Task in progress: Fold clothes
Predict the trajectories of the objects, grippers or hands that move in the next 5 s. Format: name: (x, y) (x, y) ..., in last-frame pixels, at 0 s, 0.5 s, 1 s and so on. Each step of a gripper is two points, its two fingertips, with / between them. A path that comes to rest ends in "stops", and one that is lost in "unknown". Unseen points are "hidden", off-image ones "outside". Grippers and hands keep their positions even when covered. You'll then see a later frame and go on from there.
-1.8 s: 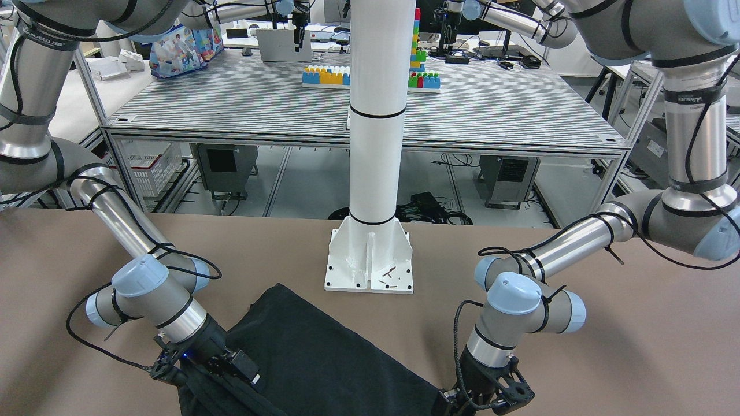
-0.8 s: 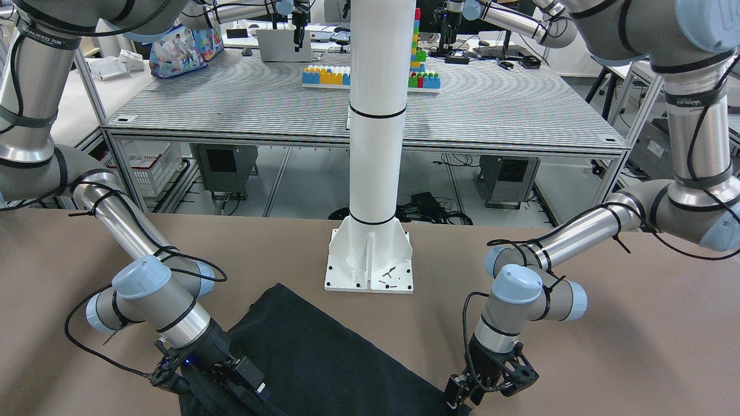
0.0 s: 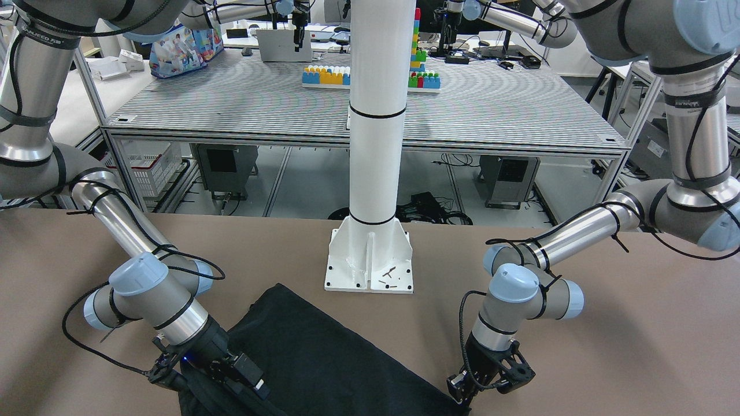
black garment: (304, 367) (315, 371) (326, 375) (332, 378) (331, 381) (332, 383) stops
left gripper: (253, 399)/(267, 392) (254, 399)/(266, 393) (255, 400)/(265, 393) (256, 400)/(265, 394) (256, 402)/(266, 395) (261, 400)/(271, 394) (274, 383)/(291, 380) (287, 367)/(312, 365) (298, 352)/(328, 352) (292, 352)/(317, 352) (292, 356)/(310, 356)

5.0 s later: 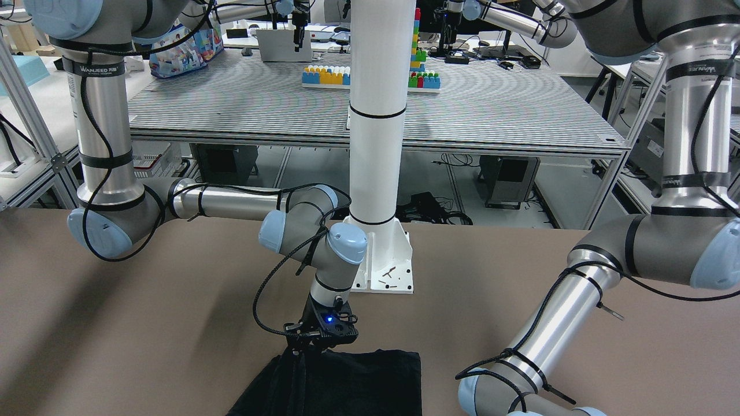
black garment: (336, 384) (336, 384) (336, 384) (336, 384) (336, 384) (336, 384) (324, 379) (312, 374) (306, 372) stops
left gripper: (293, 356)/(310, 356) (294, 355)/(308, 356) (295, 355)/(307, 356) (296, 355)/(306, 356) (296, 356)/(306, 357) (296, 358)/(305, 359) (278, 346)/(286, 348) (260, 334)/(267, 336) (251, 330)/(261, 331) (248, 332)/(264, 331) (257, 335)/(271, 332)

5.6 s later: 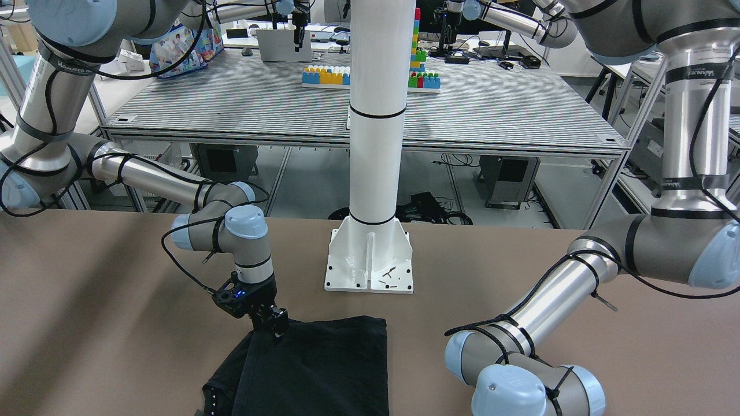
left gripper: (275, 340)/(282, 332) (271, 339)/(278, 331) (266, 337)/(273, 331) (263, 336)/(270, 330) (265, 334)/(272, 327) (267, 331)/(275, 324) (274, 326)/(282, 320) (288, 318)/(296, 312) stops
right gripper: outside outside outside outside outside outside outside (398, 409)/(430, 406) (403, 385)/(432, 378) (399, 363)/(423, 360) (395, 341)/(415, 342)

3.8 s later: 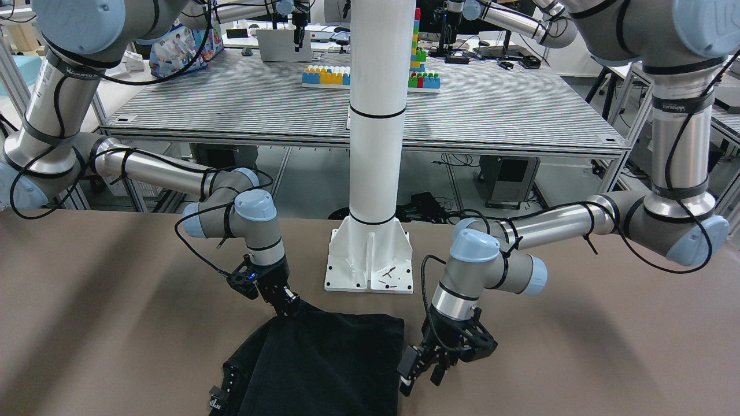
left gripper: (288, 318)/(296, 312) (288, 318)/(296, 312) (288, 319)/(295, 313) (288, 319)/(295, 313) (286, 314)/(293, 308) (284, 308)/(291, 303) (283, 302)/(289, 297) (266, 346)/(274, 340) outside outside outside
right gripper: (405, 393)/(435, 384) (401, 371)/(426, 366) (397, 348)/(418, 348) (392, 326)/(409, 330) (396, 317)/(409, 321) (400, 310)/(410, 313) (405, 302)/(411, 305) (403, 352)/(409, 354) outside outside outside

